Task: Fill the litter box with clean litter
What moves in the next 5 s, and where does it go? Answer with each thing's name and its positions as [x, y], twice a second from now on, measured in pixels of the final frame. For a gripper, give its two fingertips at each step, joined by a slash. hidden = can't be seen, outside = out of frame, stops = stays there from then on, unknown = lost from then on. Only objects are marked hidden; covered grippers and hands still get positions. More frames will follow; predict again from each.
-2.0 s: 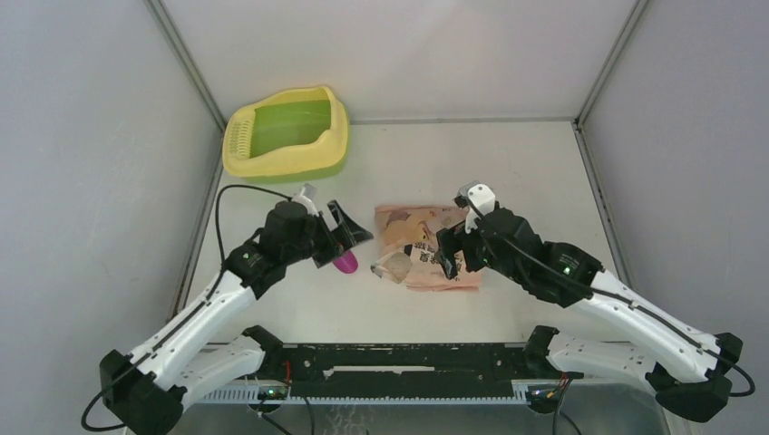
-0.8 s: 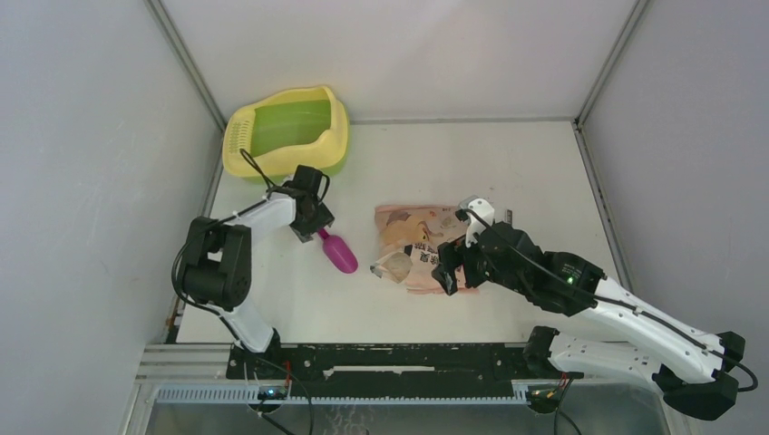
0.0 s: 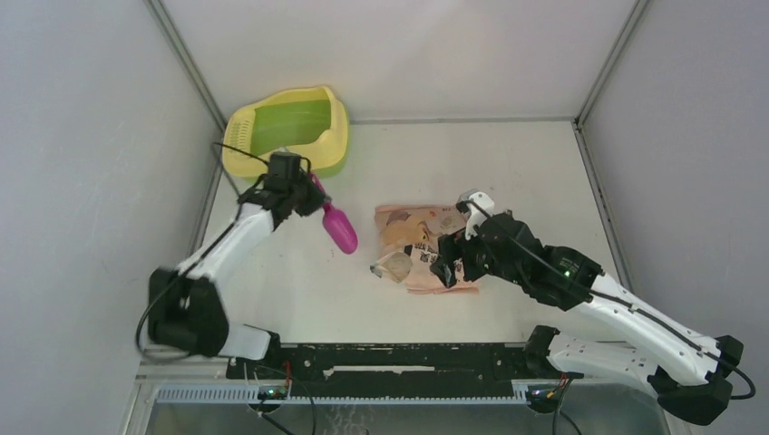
magenta plastic scoop: [335, 221] [341, 202] [352, 204] [363, 204] [372, 205] [377, 206] [377, 201] [397, 182] [450, 167] [459, 217] [444, 235]
robot's left gripper: [325, 202]/[328, 200] [336, 178]/[339, 179] [350, 184]/[352, 187] [365, 182]/[367, 185] [375, 186]/[377, 190] [380, 185]/[381, 188] [370, 185]/[374, 195] [359, 195]/[370, 211] [368, 191]/[382, 187] [384, 226]/[385, 211] [378, 242]/[378, 227]
robot's right gripper: [433, 265]/[461, 250] [428, 216]/[431, 228] [408, 238]/[403, 261] [395, 233]/[389, 257] [388, 233]/[382, 253] [383, 233]/[377, 248] [386, 228]/[386, 228] [427, 193]/[427, 193] [482, 183]/[482, 183] [490, 227]/[490, 227] [472, 242]/[472, 242]

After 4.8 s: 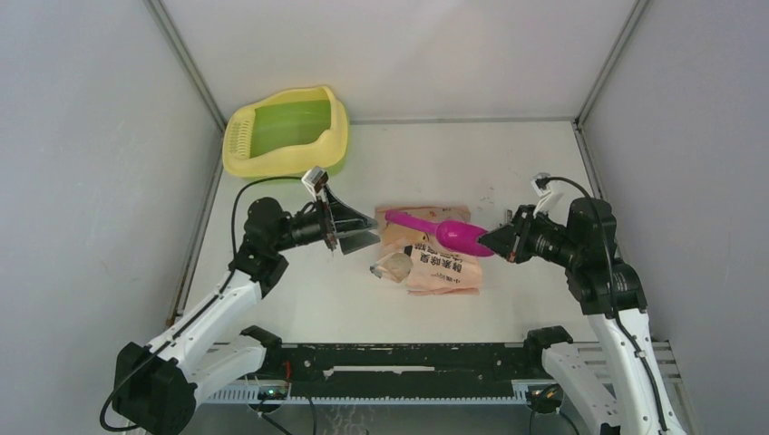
magenta plastic scoop: [448, 233] [434, 239] [421, 245] [414, 243] [411, 244] [410, 246] [413, 243] [413, 244] [412, 246] [412, 248] [397, 256]
robot's left gripper: [379, 237]/[379, 223] [374, 245]/[378, 229] [376, 247]/[379, 231] [378, 247]/[378, 232] [378, 241]/[377, 230] [377, 236]/[376, 231] [378, 241]/[375, 230] [378, 243]/[376, 232] [378, 241]/[377, 235] [377, 240]/[377, 236] [361, 248]/[361, 244]
robot's right gripper: [479, 238]/[479, 238] [463, 245]/[463, 245] [447, 245]/[447, 245] [441, 241]/[441, 241] [437, 248]/[437, 248] [436, 246]/[436, 246] [440, 243]/[440, 243] [441, 243]/[441, 243] [437, 247]/[437, 247] [437, 248]/[437, 248] [453, 227]/[470, 227]

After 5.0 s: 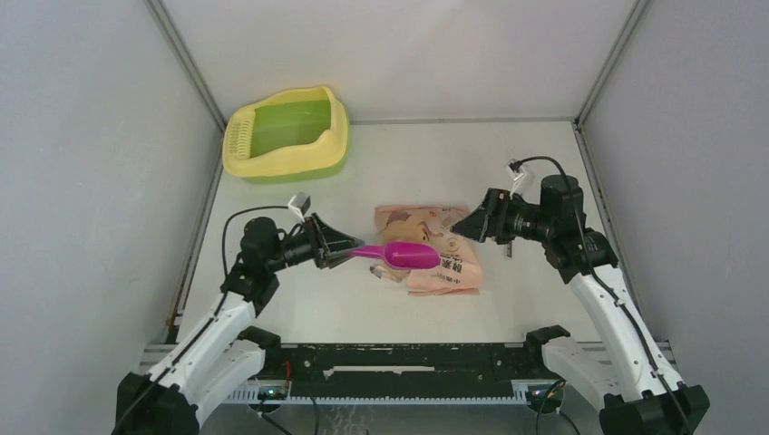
magenta plastic scoop: [399, 255] [380, 267] [366, 272] [355, 263] [348, 249] [356, 238] [367, 235] [382, 220] [383, 228] [381, 237] [373, 247]
peach printed litter bag: [425, 249] [425, 249] [424, 249] [416, 249] [408, 246] [407, 241] [406, 241] [409, 235] [417, 236] [424, 237] [424, 241]
robot's left gripper: [364, 247]/[364, 243] [342, 263]/[344, 258] [334, 273]/[336, 268] [324, 266]/[326, 261] [325, 246]/[328, 241] [334, 243]/[337, 238] [348, 237]/[352, 233] [366, 220]/[370, 217] [387, 219]/[389, 216] [372, 236]/[373, 232] [354, 248]/[355, 245]
robot's right gripper: [451, 228]/[467, 228] [453, 222]/[472, 224] [453, 223]/[471, 224] [454, 228]/[472, 229] [451, 224]/[469, 227] [462, 208]/[476, 213] [446, 212]/[467, 217] [438, 222]/[459, 226] [451, 217]/[471, 223] [446, 222]/[465, 227] [442, 225]/[460, 231]

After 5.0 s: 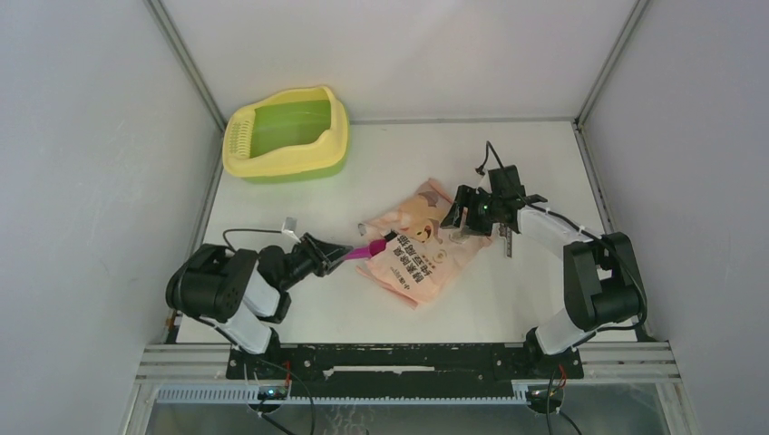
magenta plastic scoop: [373, 248] [364, 246] [362, 243] [361, 240] [357, 237] [353, 233] [350, 231] [351, 235] [353, 241] [365, 240] [377, 230]
peach printed litter bag: [424, 242] [424, 242] [424, 242] [424, 242] [424, 241] [423, 240] [423, 239] [423, 240] [423, 237] [431, 232] [448, 230]
robot's left gripper: [351, 249]/[352, 246] [337, 244]/[337, 241] [336, 240]/[335, 237] [337, 241]/[337, 237] [321, 239]/[320, 235] [320, 236]/[319, 232] [320, 237]/[319, 233] [321, 240]/[320, 236] [323, 244]/[322, 240] [335, 245]/[334, 240] [349, 232]/[349, 228]
robot's right gripper: [442, 225]/[460, 231] [443, 224]/[461, 230] [444, 224]/[462, 230] [445, 223]/[463, 229] [446, 223]/[464, 229] [445, 223]/[464, 229] [445, 223]/[463, 230] [444, 223]/[462, 229] [438, 215]/[456, 221] [444, 207]/[462, 214] [463, 201]/[481, 211]

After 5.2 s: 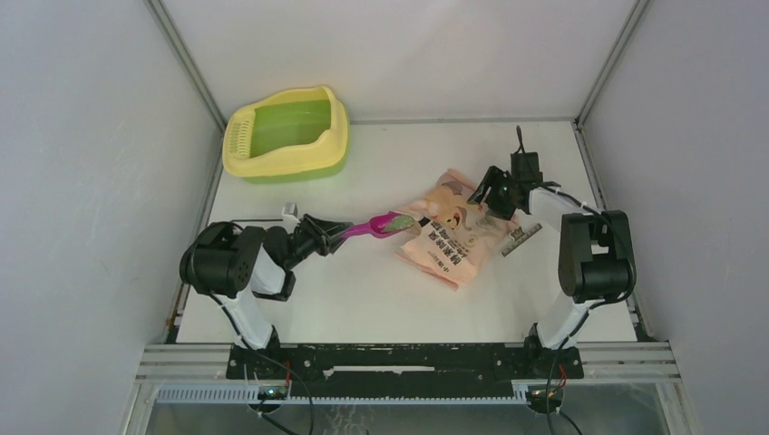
magenta plastic scoop: [381, 226] [383, 229] [372, 228] [359, 197] [344, 152] [316, 115] [282, 116] [278, 109] hidden [357, 214] [369, 219]
robot's left gripper: [353, 227]/[352, 223] [353, 230]/[353, 226] [343, 232]/[342, 228] [329, 217]/[327, 213] [316, 160]/[314, 155] [289, 122]/[288, 117] [263, 123]/[264, 116] [271, 106]/[278, 102] [262, 117]/[270, 114] [298, 159]/[304, 155] [345, 224]/[348, 221]

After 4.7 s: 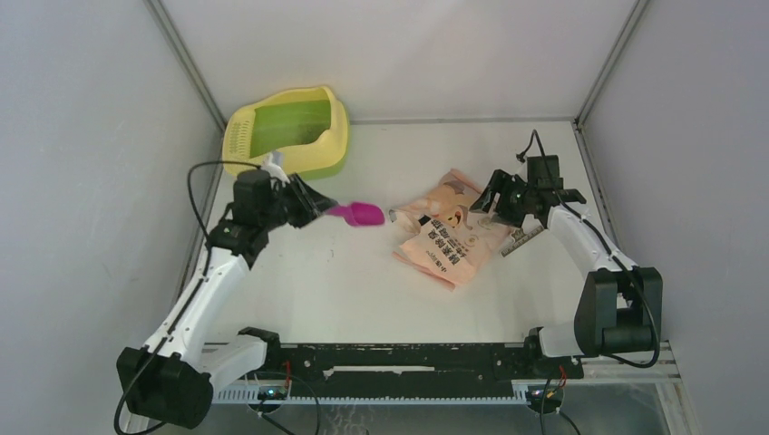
magenta plastic scoop: [357, 214] [378, 222] [383, 226] [396, 226] [400, 227] [408, 220] [419, 210] [408, 224] [397, 231] [381, 245] [370, 245]
robot's left gripper: [330, 205]/[335, 202] [349, 217]/[352, 213] [356, 221]/[359, 217] [374, 220]/[378, 216] [384, 223]/[387, 219] [397, 218]/[399, 213] [406, 210]/[408, 206] [395, 223]/[397, 218] [380, 230]/[382, 227] [357, 244]/[358, 240] [341, 246]/[342, 242]
robot's right gripper: [473, 208]/[492, 218] [483, 185]/[502, 197] [489, 172]/[507, 186] [476, 182]/[494, 194] [467, 193]/[485, 205] [462, 197]/[481, 207] [463, 200]/[483, 210] [458, 202]/[479, 212] [454, 211]/[474, 220] stops

